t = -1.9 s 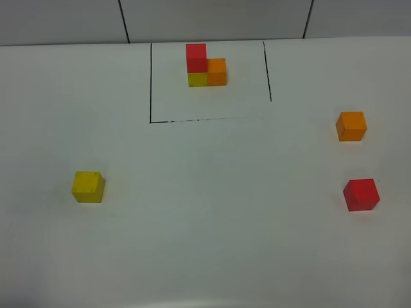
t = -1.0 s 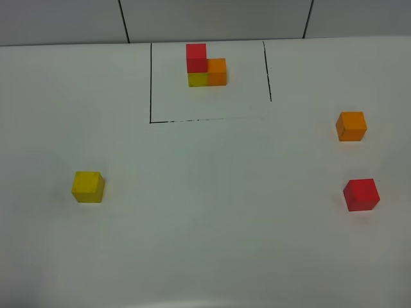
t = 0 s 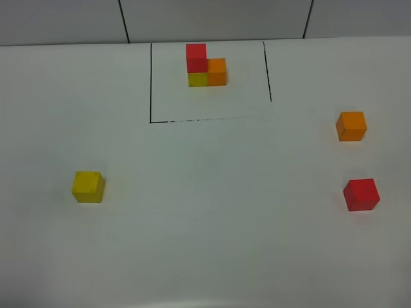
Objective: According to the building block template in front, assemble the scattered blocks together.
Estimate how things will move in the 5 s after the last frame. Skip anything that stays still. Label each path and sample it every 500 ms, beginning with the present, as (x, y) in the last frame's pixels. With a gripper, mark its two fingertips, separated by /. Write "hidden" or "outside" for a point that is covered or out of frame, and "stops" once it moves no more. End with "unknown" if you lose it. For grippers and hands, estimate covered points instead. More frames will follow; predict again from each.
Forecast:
yellow block: (88, 187) (88, 187) (88, 187) (88, 187) (87, 186) (86, 186) (102, 174) (142, 145) (175, 132) (196, 142) (217, 152)
left gripper: outside outside outside (66, 185)/(68, 165) (77, 188)/(72, 170) (87, 191)/(76, 175) (109, 184)/(96, 167) (146, 162)/(141, 137) (177, 153)/(176, 123) (198, 162)/(196, 133) (218, 171)/(216, 142)

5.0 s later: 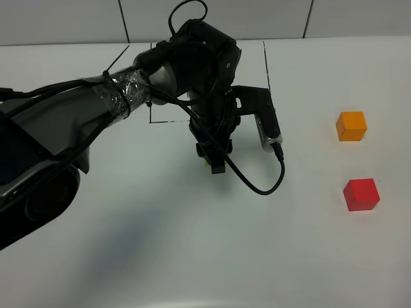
yellow block: (217, 152) (217, 156) (217, 160) stops
left gripper: (218, 171)/(216, 142) (219, 176)/(216, 147) (220, 181)/(216, 151) (219, 175)/(213, 152) (217, 170)/(211, 153) (194, 127)/(188, 114) (95, 100)/(92, 83) (24, 115)/(22, 98) outside outside outside

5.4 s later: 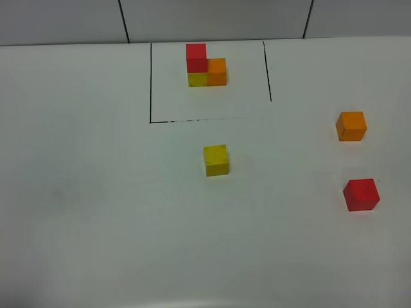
right gripper: outside outside outside outside outside outside (395, 168)/(383, 156) (366, 153)/(355, 145) (329, 122)/(326, 110) (326, 128)/(357, 121) (321, 135)/(372, 131)

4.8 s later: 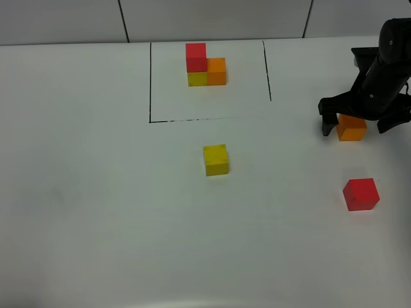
orange block: (351, 126) (331, 129) (310, 131) (264, 153) (249, 158) (244, 158) (243, 158) (241, 159) stops
right gripper: (326, 134)/(381, 132) (312, 137)/(351, 130) (299, 139)/(320, 128) (270, 173)/(265, 145) (259, 177)/(250, 149) (254, 177)/(245, 149) (252, 178)/(243, 150) (250, 178)/(243, 150) stops

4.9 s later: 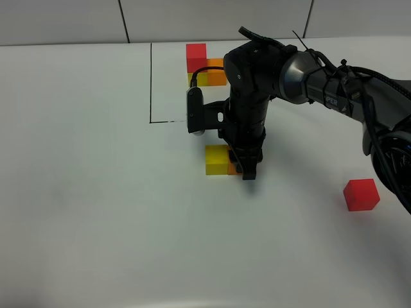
red block: (362, 194) (362, 194) (362, 194) (362, 194) (363, 194) (345, 183) (296, 161) (257, 155) (218, 148) (220, 147) (216, 151)
right gripper: (249, 178)/(241, 150) (245, 173)/(240, 151) (277, 146)/(281, 131) (338, 182)/(344, 167) (348, 196)/(365, 183) (338, 191)/(353, 175) (296, 178)/(299, 153) (260, 172)/(258, 146) (225, 165)/(218, 139) (227, 164)/(219, 137) (223, 167)/(216, 141)

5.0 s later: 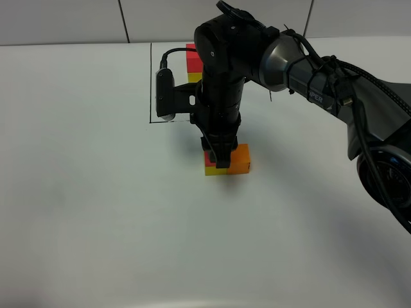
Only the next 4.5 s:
right gripper: (223, 167)/(216, 141) (222, 166)/(216, 141) (221, 166)/(215, 141) (219, 167)/(215, 141) (220, 155)/(220, 135) (259, 154)/(255, 139) (323, 161)/(308, 148) (363, 166)/(343, 154) outside outside

